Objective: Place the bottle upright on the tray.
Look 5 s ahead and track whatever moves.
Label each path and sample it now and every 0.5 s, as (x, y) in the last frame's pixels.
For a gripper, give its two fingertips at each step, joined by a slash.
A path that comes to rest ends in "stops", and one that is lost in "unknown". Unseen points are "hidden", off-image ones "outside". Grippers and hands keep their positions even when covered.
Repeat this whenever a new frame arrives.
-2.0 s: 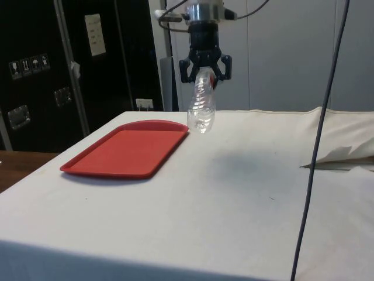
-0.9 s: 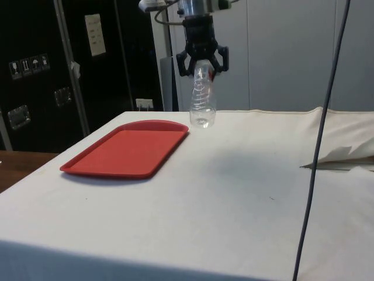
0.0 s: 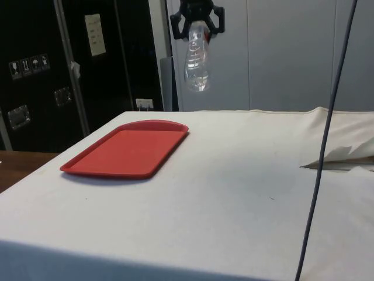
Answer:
clear plastic bottle: (198, 53) (197, 43) (198, 43) (199, 44) (199, 44) (200, 43) stops
black robot gripper: (191, 42)/(208, 40) (190, 31)/(208, 30) (189, 32)/(207, 29) (189, 32)/(207, 30) (189, 32)/(208, 29) (190, 32)/(208, 29) (190, 31)/(208, 28) (191, 30)/(209, 28) (192, 30)/(209, 27) stops

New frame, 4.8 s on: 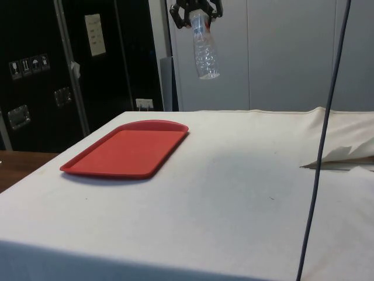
clear plastic bottle: (203, 40) (199, 42) (192, 43) (185, 44) (179, 44) (171, 44) (166, 45) (162, 46) (159, 47) (156, 47) (153, 48)
black robot gripper: (192, 28)/(209, 25) (188, 28)/(206, 25) (182, 28)/(200, 27) (176, 28)/(195, 29) (171, 28)/(189, 30) (165, 29)/(183, 32) (160, 30)/(178, 32) (156, 31)/(174, 34) (152, 32)/(170, 34) (149, 32)/(167, 34) (146, 33)/(164, 35)

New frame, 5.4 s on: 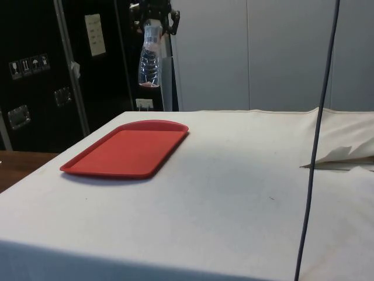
clear plastic bottle: (151, 49) (149, 50) (148, 52) (147, 52) (146, 53) (144, 53) (141, 54) (138, 54) (136, 55) (133, 56) (130, 57)
black robot gripper: (144, 33)/(161, 35) (141, 35)/(159, 36) (139, 36)/(157, 37) (138, 37)/(156, 38) (137, 38)/(154, 38) (134, 39)/(151, 39) (131, 41)/(148, 40) (127, 42)/(145, 41) (125, 43)/(142, 42) (122, 45)/(139, 43) (120, 47)/(136, 45)

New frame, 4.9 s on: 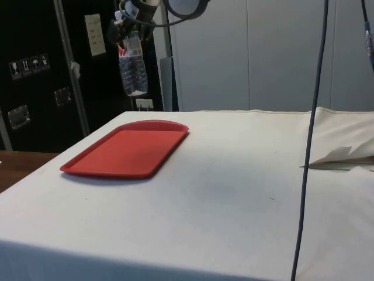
clear plastic bottle: (131, 57) (127, 60) (123, 63) (119, 66) (116, 74) (114, 84) (114, 92) (115, 98) (116, 105) (117, 109) (117, 113)
black robot gripper: (120, 46)/(137, 44) (116, 50)/(133, 47) (113, 53)/(128, 51) (109, 56)/(123, 54) (105, 65)/(119, 62) (104, 75)/(118, 72) (104, 84)/(117, 80) (105, 90)/(118, 86) (105, 98)/(118, 94) (106, 103)/(118, 98) (106, 106)/(119, 102)

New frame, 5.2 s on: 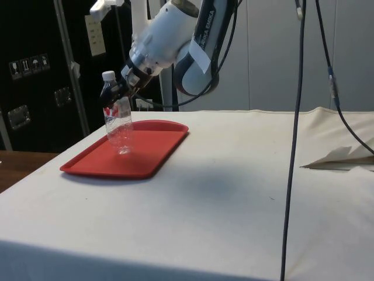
clear plastic bottle: (117, 114) (115, 115) (113, 115) (111, 116) stops
black robot gripper: (106, 108)/(119, 103) (104, 108)/(117, 104) (101, 108)/(114, 104) (100, 109)/(113, 105) (100, 110)/(113, 106) (100, 111)/(113, 107) (97, 111)/(115, 104) (95, 110)/(116, 102) (94, 108)/(115, 100) (89, 96)/(111, 89) (84, 85)/(107, 79)

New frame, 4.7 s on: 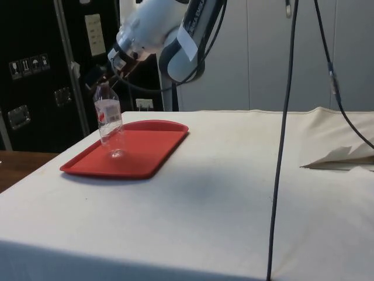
black robot gripper: (87, 91)/(109, 84) (82, 81)/(105, 75) (77, 67)/(102, 62) (73, 51)/(99, 48) (70, 36)/(97, 34) (68, 22)/(96, 21) (66, 11)/(95, 11) (66, 5)/(97, 7) (68, 5)/(99, 7) (70, 6)/(102, 9) (72, 8)/(105, 11)

